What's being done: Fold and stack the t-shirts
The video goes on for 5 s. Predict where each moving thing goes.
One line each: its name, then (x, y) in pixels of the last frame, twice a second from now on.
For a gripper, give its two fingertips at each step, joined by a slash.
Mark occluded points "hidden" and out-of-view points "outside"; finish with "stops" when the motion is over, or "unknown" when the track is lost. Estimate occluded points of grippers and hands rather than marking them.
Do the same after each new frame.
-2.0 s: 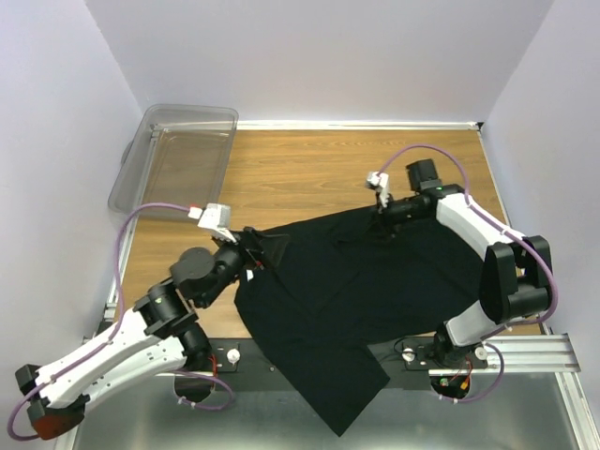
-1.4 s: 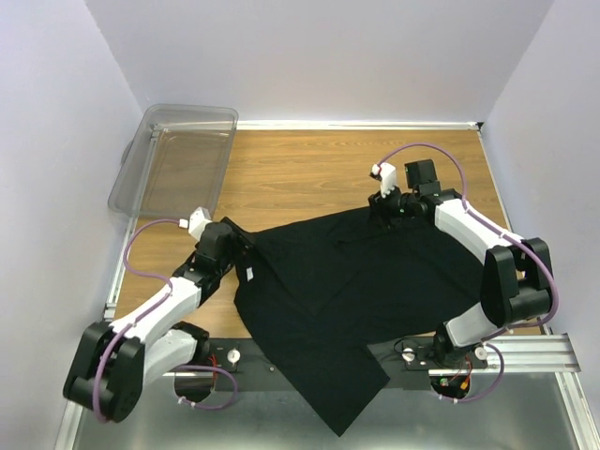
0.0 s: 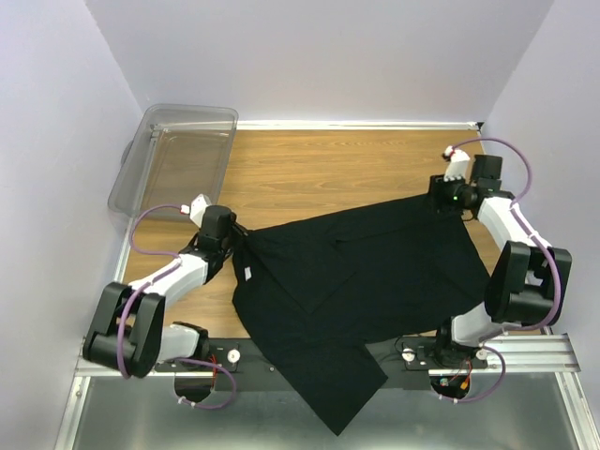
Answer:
black t-shirt: (356, 290) (356, 290) (356, 290) (366, 279) (377, 266) (382, 260) (381, 259) (360, 249) (355, 245) stops
robot's left gripper: (235, 235)/(244, 227) (222, 226)/(239, 217) (232, 228)/(251, 222) (241, 219)/(258, 214) (254, 200)/(270, 197) (269, 221)/(286, 216) (274, 222)/(277, 221) (263, 195)/(263, 195) (253, 161)/(273, 159) (204, 185)/(235, 181) (204, 196)/(235, 198)
robot's right gripper: (421, 205)/(435, 203) (437, 190)/(453, 191) (439, 188)/(452, 189) (448, 185)/(448, 185) (453, 159)/(468, 165) (433, 184)/(457, 182) (423, 201)/(445, 197) (420, 200)/(441, 194) (387, 233)/(397, 215) (333, 313)/(321, 286) (330, 366)/(312, 345)

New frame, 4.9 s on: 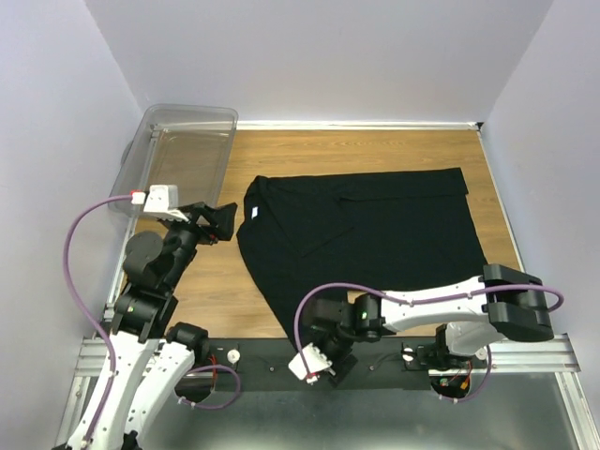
robot's left gripper: (205, 202)/(236, 201) (206, 191)/(240, 207) (235, 214)/(260, 248) (295, 268)/(297, 288) (324, 275)/(325, 291) (320, 275)/(319, 292) (321, 286)/(321, 286) (319, 283)/(319, 283) (314, 285)/(314, 285) stops
robot's right gripper: (333, 370)/(311, 347) (322, 356)/(315, 345) (316, 321)/(315, 320) (318, 293)/(318, 293) (321, 288)/(321, 288) (325, 286)/(325, 286) (327, 288)/(326, 286) (432, 250)/(446, 224) (497, 297)/(503, 274) (490, 303)/(494, 285) (494, 296)/(495, 290)

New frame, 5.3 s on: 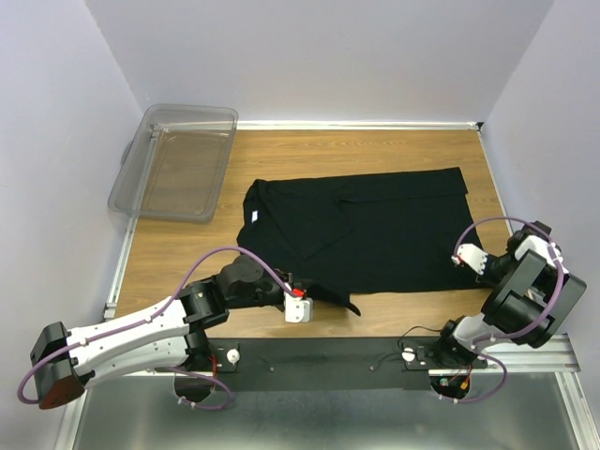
black t-shirt: (359, 236) (359, 236) (359, 236) (361, 237) (362, 234) (363, 227) (364, 222) stops
robot's left gripper: (313, 283)/(313, 283) (312, 280)/(312, 280) (312, 280)/(312, 280) (311, 280)/(311, 280) (306, 267)/(306, 267) (294, 231)/(294, 231) (296, 202)/(296, 202) (293, 194)/(293, 194) (296, 187)/(296, 187) (297, 185)/(297, 185) (302, 178)/(302, 178)
robot's right gripper: (495, 290)/(495, 290) (493, 275)/(493, 275) (483, 295)/(487, 278) (489, 288)/(491, 284) (491, 281)/(491, 280) (485, 259)/(485, 258) (479, 239)/(479, 238) (474, 226)/(475, 226) (474, 225)/(475, 224) (475, 227)/(475, 226) (473, 231)/(479, 225)

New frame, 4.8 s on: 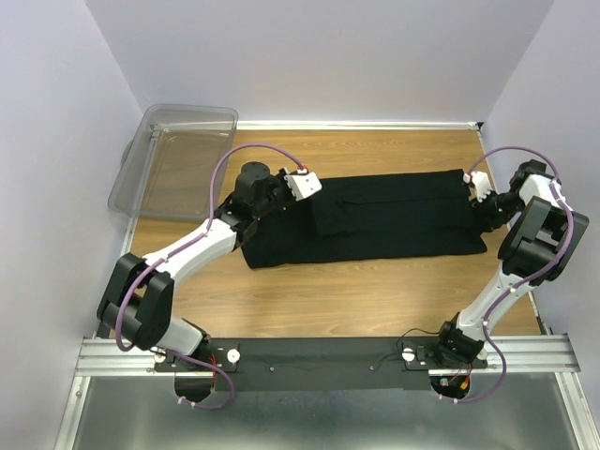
robot's left gripper: (300, 180)/(300, 180) (306, 176)/(306, 176) (313, 166)/(313, 166) (315, 167)/(315, 167) (313, 150)/(323, 165) (242, 131)/(275, 139) (212, 204)/(242, 207) (214, 203)/(244, 207) (220, 204)/(249, 207) (243, 246)/(262, 234) (235, 257)/(252, 240)
robot's right gripper: (474, 231)/(478, 227) (471, 221)/(480, 215) (463, 228)/(471, 222) (459, 231)/(468, 225) (437, 230)/(444, 222) (342, 238)/(347, 224) (312, 228)/(320, 216) (320, 212)/(320, 212) (366, 187)/(387, 177) (331, 279)/(328, 252) (311, 256)/(313, 243)

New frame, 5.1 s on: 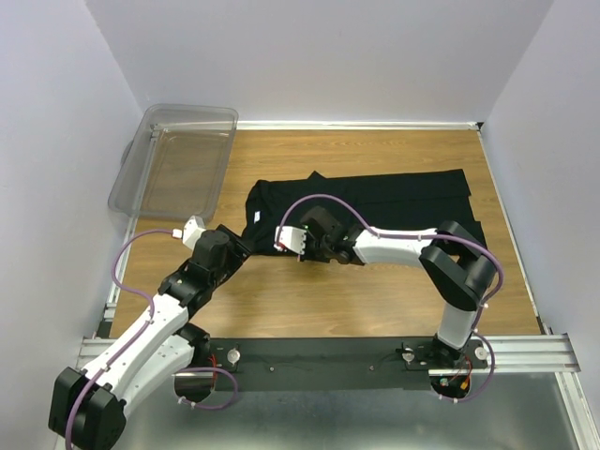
black t-shirt: (363, 216) (345, 240) (337, 250) (337, 250) (337, 250) (365, 238) (399, 221) (404, 220) (385, 219) (348, 214) (347, 214)
robot's left gripper: (236, 259)/(251, 241) (232, 265)/(248, 247) (220, 235)/(237, 225) (218, 233)/(235, 226) (219, 233)/(236, 226) (226, 230)/(243, 224) (275, 242)/(293, 231) (323, 204)/(335, 195) (300, 195)/(302, 194) (264, 186)/(283, 181) (200, 177)/(233, 175)
robot's right gripper: (312, 253)/(312, 249) (293, 308)/(289, 284) (295, 221)/(299, 198) (284, 226)/(289, 210) (288, 224)/(288, 224) (352, 179)/(352, 179) (386, 176)/(412, 171) (388, 195)/(412, 182) (391, 190)/(417, 175) (369, 253)/(376, 226) (341, 280)/(347, 258)

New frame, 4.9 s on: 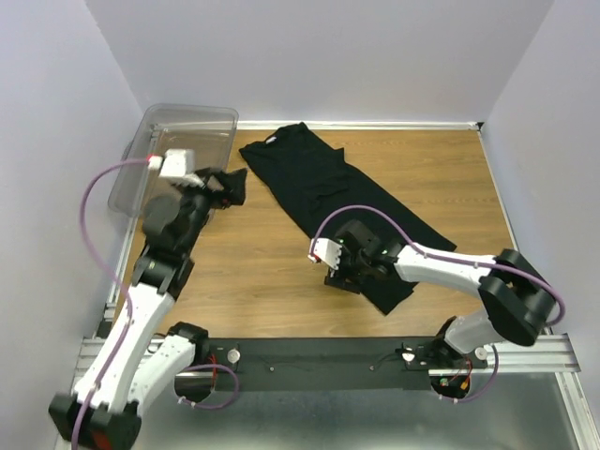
black t-shirt: (348, 214) (345, 216) (331, 238) (328, 242) stops
robot's left gripper: (212, 168)/(245, 167) (207, 196)/(238, 195) (226, 208)/(253, 213) (272, 232)/(294, 234) (270, 235)/(289, 238) (266, 237)/(286, 240) stops
robot's right gripper: (342, 285)/(348, 258) (340, 273)/(340, 273) (303, 293)/(308, 269) (356, 186)/(372, 184) (340, 166)/(348, 169) (339, 173)/(339, 173) (317, 171)/(318, 171) (331, 166)/(331, 166) (337, 168)/(338, 168) (333, 165)/(333, 165) (286, 189)/(294, 185)

